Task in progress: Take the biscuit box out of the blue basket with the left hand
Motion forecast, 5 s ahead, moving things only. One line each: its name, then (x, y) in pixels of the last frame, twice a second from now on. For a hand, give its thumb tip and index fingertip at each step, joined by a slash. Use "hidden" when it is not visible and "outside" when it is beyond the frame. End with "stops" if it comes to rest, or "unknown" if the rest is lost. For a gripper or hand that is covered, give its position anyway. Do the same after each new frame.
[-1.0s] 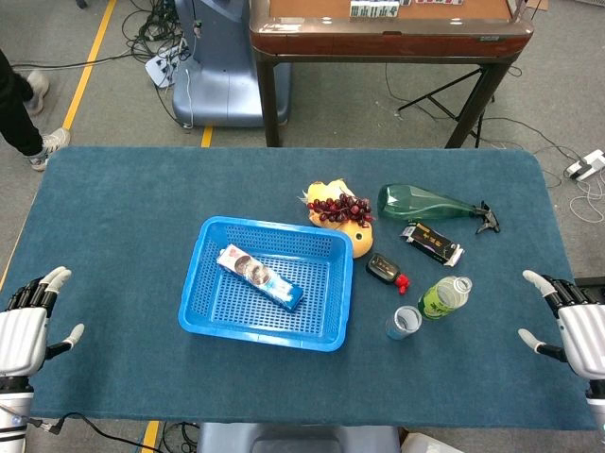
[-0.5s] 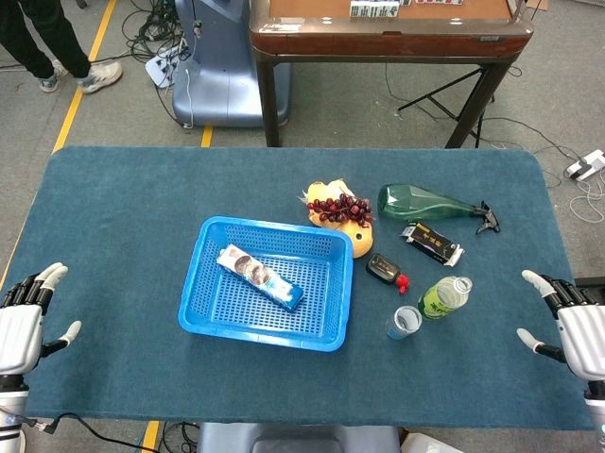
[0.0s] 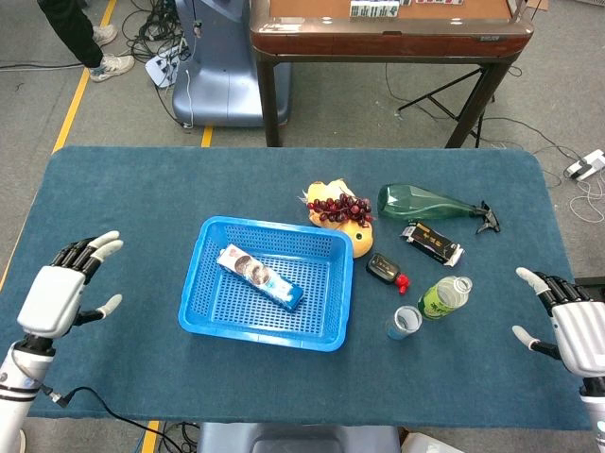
blue and white biscuit box: (260, 277) (260, 277) (260, 277) (260, 277) (258, 279) (253, 283) (249, 277) (228, 242) (155, 218) (129, 233) (136, 240)
left robot hand: (119, 296)/(122, 243) (201, 287)/(227, 243) (240, 292)/(271, 257) (251, 294)/(281, 263) (246, 297)/(271, 268) (241, 296)/(264, 267) (237, 288)/(258, 257) (218, 256)/(231, 218) (150, 235)/(150, 194) (122, 249)/(120, 211) (126, 253)/(121, 204)
right robot hand: (514, 327)/(518, 270) (512, 327)/(515, 270) (513, 327)/(517, 269) (518, 327)/(522, 268) (521, 327)/(526, 269) (520, 327)/(526, 270) (520, 328)/(525, 270) (520, 329)/(526, 272) (520, 332)/(525, 274) (521, 333)/(527, 275) (525, 331)/(531, 273)

